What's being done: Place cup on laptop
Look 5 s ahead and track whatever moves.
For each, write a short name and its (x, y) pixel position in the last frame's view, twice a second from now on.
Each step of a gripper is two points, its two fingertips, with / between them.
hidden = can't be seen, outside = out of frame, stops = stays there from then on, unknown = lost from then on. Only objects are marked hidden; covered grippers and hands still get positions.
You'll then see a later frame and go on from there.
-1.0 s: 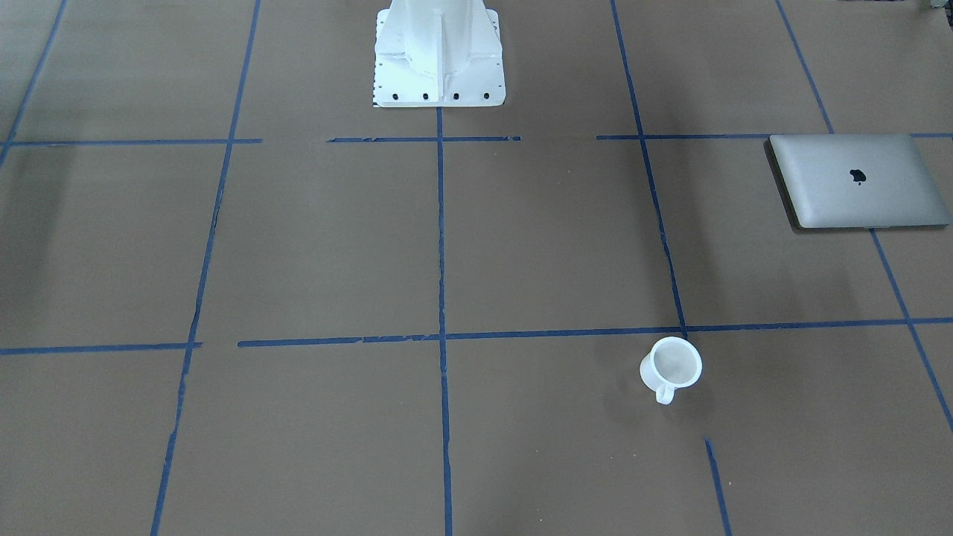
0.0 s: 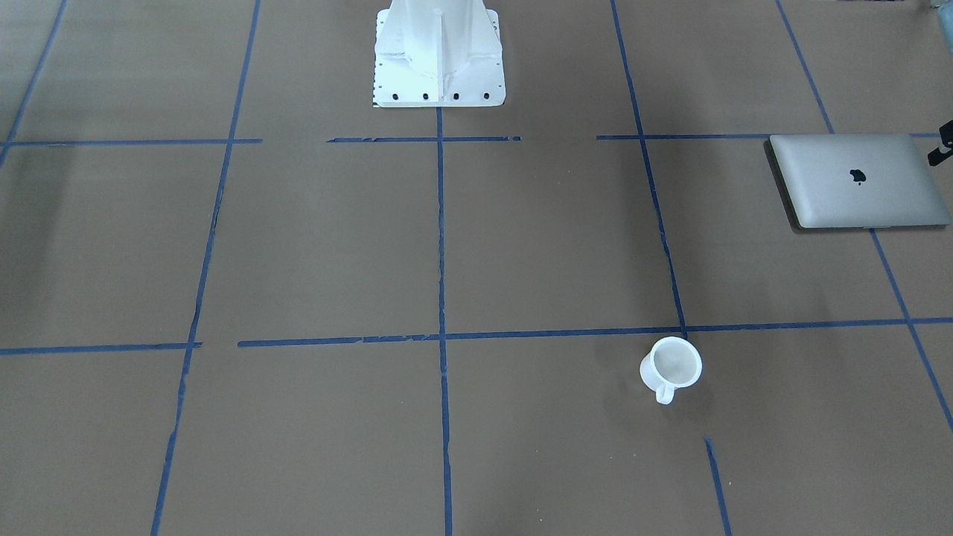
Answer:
white cup: (672, 368) (672, 368) (672, 368) (672, 368) (671, 367) (670, 360) (709, 339) (795, 279) (878, 220) (886, 195) (895, 169)
robot's left gripper: outside/(931, 164) (904, 257)/(844, 235) (775, 341)/(715, 324) (717, 399)/(659, 385) (692, 398)/(644, 388) (659, 393)/(650, 391) (712, 390)/(702, 389) (814, 336)/(804, 336) (885, 256)/(876, 255) (901, 201)/(892, 201) (908, 192)/(900, 192)

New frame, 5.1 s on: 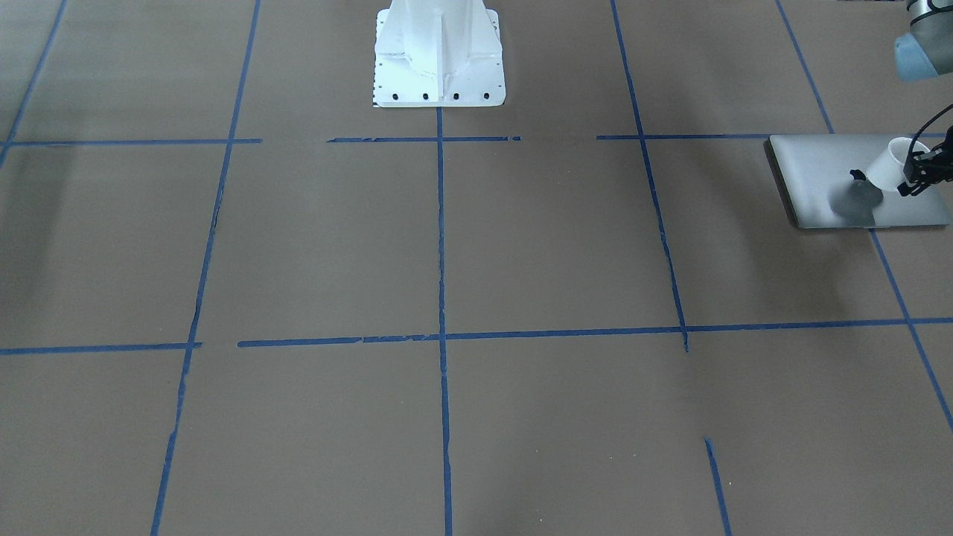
white cup: (896, 165) (881, 170) stops
robot's left gripper: (908, 193)/(900, 193) (891, 195)/(884, 195) (891, 193)/(873, 194) (909, 188)/(865, 182) outside/(941, 148) outside outside stops

